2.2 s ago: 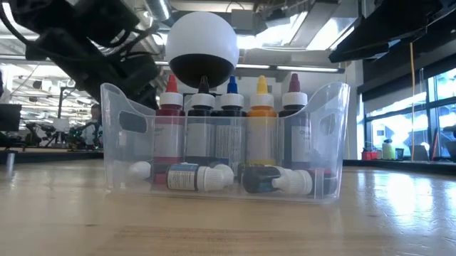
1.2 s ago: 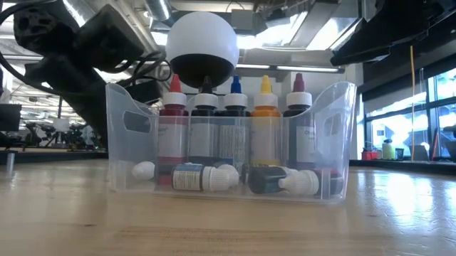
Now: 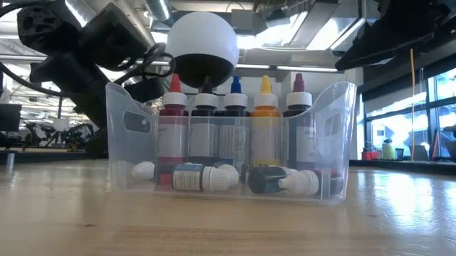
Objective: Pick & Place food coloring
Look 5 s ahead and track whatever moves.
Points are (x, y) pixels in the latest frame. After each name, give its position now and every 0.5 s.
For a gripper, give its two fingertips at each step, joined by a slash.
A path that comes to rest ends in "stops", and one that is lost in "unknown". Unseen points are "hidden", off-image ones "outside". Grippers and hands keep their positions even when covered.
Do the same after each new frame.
small red food coloring bottle: hidden hidden hidden hidden (161, 46) (188, 41) (187, 127) (176, 152) (167, 171) stops
robot's left gripper: (161, 167)/(159, 176) (168, 172)/(163, 178) (166, 174)/(164, 178) (152, 151)/(150, 154) (162, 33)/(158, 28) (192, 45)/(188, 40) (183, 126)/(178, 128) (186, 119)/(178, 120) outside (193, 41)/(190, 35) (195, 60)/(198, 54)
robot's right gripper: (344, 59)/(336, 68) (344, 59)/(336, 68) (344, 59)/(336, 68) (344, 59)/(336, 68) (338, 61)/(331, 68) (328, 69)/(323, 75) (332, 72)/(326, 77) (334, 76)/(329, 81) (312, 88)/(303, 90) (283, 80)/(278, 79) (284, 84)/(281, 87)

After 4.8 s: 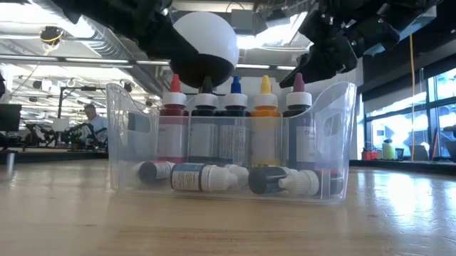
robot's left gripper: (196, 57)/(197, 53) (195, 60)/(198, 53) (196, 59)/(198, 44) (195, 68)/(200, 50) (206, 94)/(218, 82) (211, 131)/(226, 126) (208, 149)/(224, 145) (207, 167)/(224, 164) (211, 166)/(218, 165) (207, 110)/(213, 108) (224, 14)/(226, 3)

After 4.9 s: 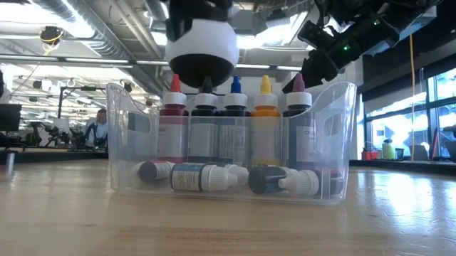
small maroon food coloring bottle: (212, 12) (198, 55) (198, 88) (197, 121) (195, 161) (191, 174) stops
robot's left gripper: (227, 19)/(229, 9) (211, 56)/(212, 44) (205, 103)/(205, 95) (204, 110)/(205, 100) (205, 110)/(207, 97) outside (203, 5)/outside (197, 38)/(198, 29) (197, 46)/(197, 36) stops
robot's right gripper: (284, 92)/(285, 91) (284, 92)/(285, 91) (284, 92)/(285, 92) (285, 94)/(286, 93) (285, 94)/(286, 93) (277, 77)/(276, 81) (247, 111)/(248, 114) (213, 128)/(215, 129) (224, 151)/(227, 150) (227, 169)/(229, 166) (228, 169)/(229, 167)

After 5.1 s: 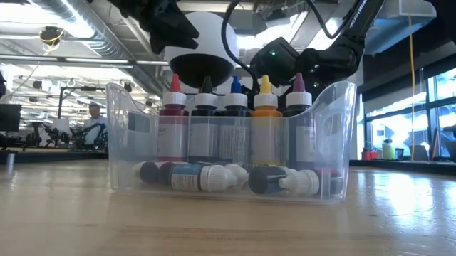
small black food coloring bottle: hidden hidden hidden (289, 22) (289, 41) (281, 54) (273, 68) (276, 117) (282, 176) stops
robot's left gripper: (197, 46)/(198, 37) (197, 46)/(198, 36) (197, 45)/(197, 37) (198, 45)/(197, 40) (191, 55)/(189, 50) (187, 58)/(186, 53) (187, 58)/(186, 53) (187, 59)/(185, 54) (186, 50)/(184, 45) (186, 25)/(183, 16) (174, 33)/(171, 23)
robot's right gripper: (228, 169)/(229, 167) (232, 162)/(232, 162) (272, 70)/(272, 71) (324, 10)/(319, 15) (319, 58)/(312, 61) (284, 56)/(278, 61) (288, 73)/(282, 79) (297, 82)/(291, 89) (287, 22)/(283, 31) (288, 34)/(286, 41) (296, 79)/(295, 83)

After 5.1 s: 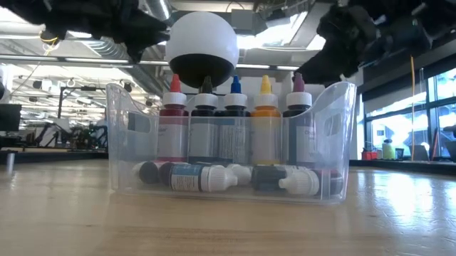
robot's left gripper: (170, 35)/(168, 26) (158, 49)/(156, 40) (147, 53)/(144, 43) (135, 62)/(132, 53) (128, 66)/(127, 57) (128, 73)/(127, 65) stops
robot's right gripper: (294, 76)/(293, 81) (308, 80)/(306, 85) (326, 66)/(322, 72) (329, 53)/(326, 59) (341, 57)/(338, 62) (354, 56)/(351, 61) (353, 64)/(350, 69) stops

